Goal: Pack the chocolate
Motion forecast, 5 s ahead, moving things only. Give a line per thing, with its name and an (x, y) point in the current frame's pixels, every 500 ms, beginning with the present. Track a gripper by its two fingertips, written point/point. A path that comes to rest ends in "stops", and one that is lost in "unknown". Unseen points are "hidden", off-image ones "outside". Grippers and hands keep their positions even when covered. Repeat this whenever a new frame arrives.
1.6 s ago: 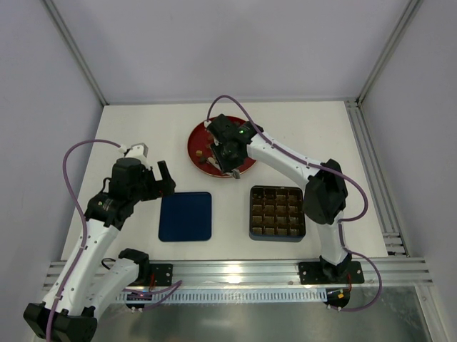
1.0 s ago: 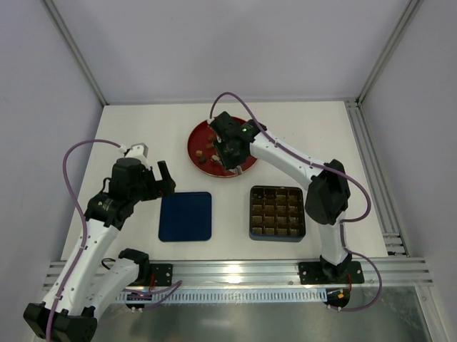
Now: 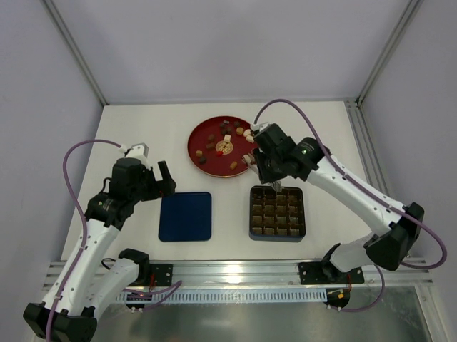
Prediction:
metal tongs: (261, 172) (283, 191) (296, 205) (297, 208) (298, 209) (298, 209) (298, 209) (297, 209) (294, 204) (273, 184) (253, 176)
white chocolate piece: (247, 159) (269, 175) (283, 188) (285, 192) (285, 194) (285, 194) (285, 194) (281, 197) (281, 197) hidden (281, 197)
robot's right gripper: (262, 177)/(269, 175) (289, 197)/(296, 196) (297, 212)/(305, 210) (298, 215)/(305, 214) (297, 216)/(306, 215) (297, 216)/(305, 215) (297, 216)/(305, 215) (296, 216)/(306, 215) (294, 212)/(304, 211) (269, 185)/(279, 183) (246, 176)/(254, 174)

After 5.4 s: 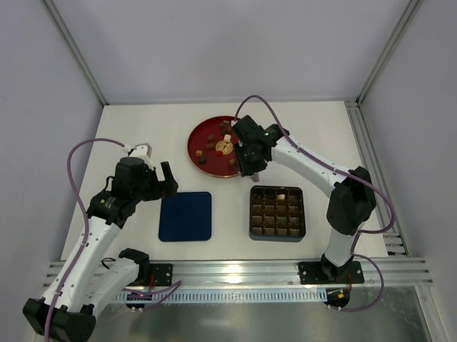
metal tongs: (243, 170) (240, 163) (237, 157) (235, 155) (233, 155) (234, 155) (235, 155) (237, 155) (248, 156) (270, 167) (297, 189)
caramel chocolate piece: (233, 162) (230, 156) (227, 150) (225, 149) (223, 148) (224, 149) (225, 149) (227, 149) (237, 147) (259, 153) (285, 172)
robot's right gripper: (243, 175)/(251, 173) (241, 169)/(247, 167) (237, 162)/(243, 161) (235, 160)/(242, 158) (233, 157)/(240, 155) (234, 161)/(242, 159) (236, 160)/(241, 158) (239, 157)/(245, 155) (247, 158)/(253, 157) (270, 170)/(277, 169) (299, 195)/(306, 195)

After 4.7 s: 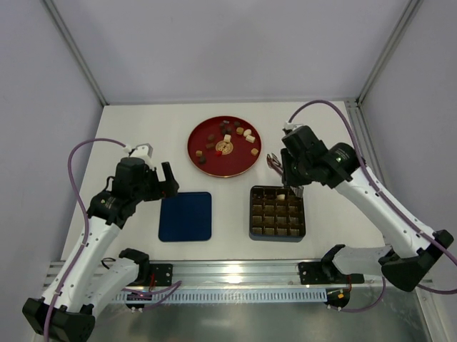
metal tongs: (284, 175) (308, 201) (310, 207) (308, 209) (308, 209) (304, 204) (284, 172) (260, 147) (259, 138) stops
caramel chocolate piece: (272, 159) (296, 183) (298, 190) (298, 192) (296, 194) (293, 197) stops
robot's right gripper: (284, 180)/(291, 179) (307, 207)/(314, 207) (309, 213)/(316, 213) (307, 214)/(313, 214) (305, 213)/(313, 213) (304, 213)/(314, 213) (285, 181)/(294, 180) (259, 153)/(267, 152) (259, 141)/(266, 140) stops

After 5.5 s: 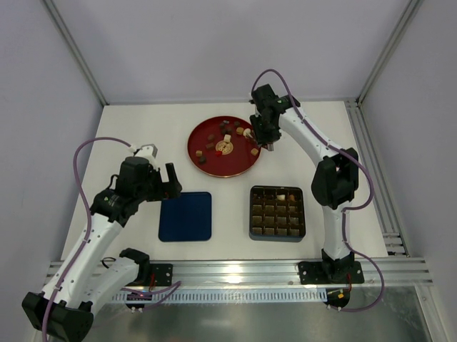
metal tongs: (260, 143) (259, 143) (259, 143) (260, 147) (270, 153) (278, 178) (279, 198) (279, 206) (280, 214) stops
white rectangular chocolate: (251, 139) (250, 138) (249, 140) (248, 141) (255, 143) (260, 165) (260, 185) (260, 192) (261, 200) stops
robot's right gripper: (259, 146)/(267, 145) (259, 147)/(265, 145) (258, 147)/(264, 146) (260, 150)/(265, 149) (270, 157)/(276, 156) (281, 182)/(287, 181) (282, 206)/(288, 205) (284, 219)/(290, 218) (282, 222)/(288, 220) stops

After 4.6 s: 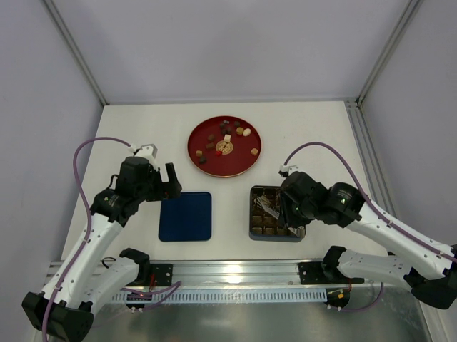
metal tongs: (280, 216) (280, 216) (279, 216) (279, 216) (272, 199) (262, 170) (251, 144) (242, 137) (239, 138) (237, 140) (236, 143)
robot's right gripper: (280, 222)/(287, 220) (280, 221)/(287, 220) (279, 221)/(287, 220) (279, 221)/(287, 219) (277, 218)/(285, 216) (263, 193)/(272, 191) (250, 145)/(258, 144) (240, 142)/(248, 140) (237, 142)/(246, 141) (235, 145)/(243, 144) (234, 147)/(242, 145)

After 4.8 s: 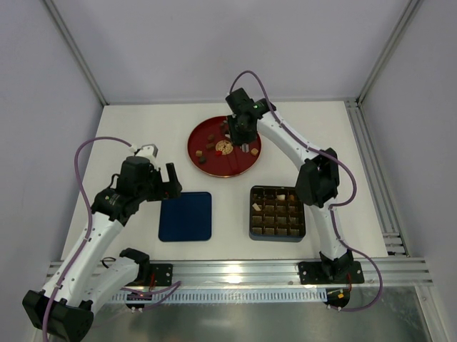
metal tongs: (236, 142) (236, 145) (242, 149) (248, 151) (256, 157) (273, 174) (287, 194) (289, 207) (290, 214) (290, 218) (290, 219)
white square chocolate: (227, 138) (228, 138) (233, 142) (237, 145) (243, 148) (257, 161) (269, 178) (270, 191) (271, 199) (271, 203) (271, 204)
robot's right gripper: (234, 146)/(242, 145) (235, 147)/(241, 145) (243, 154)/(249, 153) (247, 157)/(253, 156) (254, 158)/(260, 157) (275, 178)/(282, 177) (289, 201)/(296, 200) (290, 213)/(297, 213) (290, 222)/(297, 221) stops

